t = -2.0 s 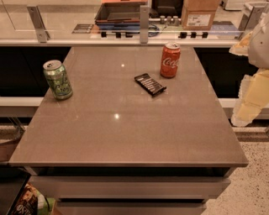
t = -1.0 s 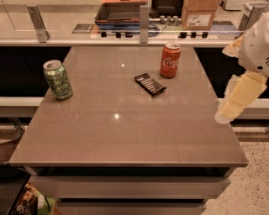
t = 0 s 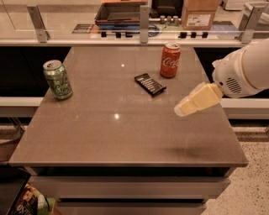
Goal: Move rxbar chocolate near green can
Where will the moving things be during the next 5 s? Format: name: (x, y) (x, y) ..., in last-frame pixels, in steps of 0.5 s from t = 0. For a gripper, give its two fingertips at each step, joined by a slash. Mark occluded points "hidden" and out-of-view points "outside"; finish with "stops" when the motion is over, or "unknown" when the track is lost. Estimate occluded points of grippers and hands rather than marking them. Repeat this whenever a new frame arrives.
robot gripper with yellow fingers: (177, 111)/(198, 66) (162, 101)/(186, 70) (155, 94)/(180, 70) (149, 93)/(174, 71) (141, 98)/(163, 77) (134, 101)/(154, 81) (128, 100)/(149, 81) (130, 99)/(149, 80) (133, 96)/(150, 80) (137, 91)/(150, 79) (140, 87)/(151, 79)

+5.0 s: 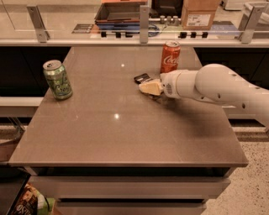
black RXBAR chocolate bar: (150, 85) (151, 83) (149, 84) (148, 82) (146, 77) (139, 75) (129, 78) (115, 85) (100, 93) (90, 97) (80, 101)
robot gripper with yellow fingers: (140, 87)/(151, 79) (144, 85)/(150, 79) (142, 85)/(148, 79) (142, 83)/(148, 77) (142, 78)/(146, 72) (135, 76)/(140, 70) (126, 80)/(131, 72) (111, 88)/(117, 80) (96, 96)/(102, 87) (85, 100)/(91, 92) (74, 104)/(80, 96)

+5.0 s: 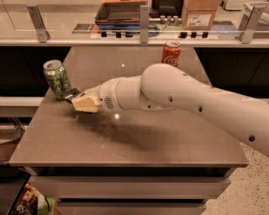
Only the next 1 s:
black RXBAR chocolate bar: (80, 101) (74, 103) (73, 103)
robot gripper with yellow fingers: (74, 104)/(80, 96) (69, 105)/(76, 97) (68, 105)/(75, 97)

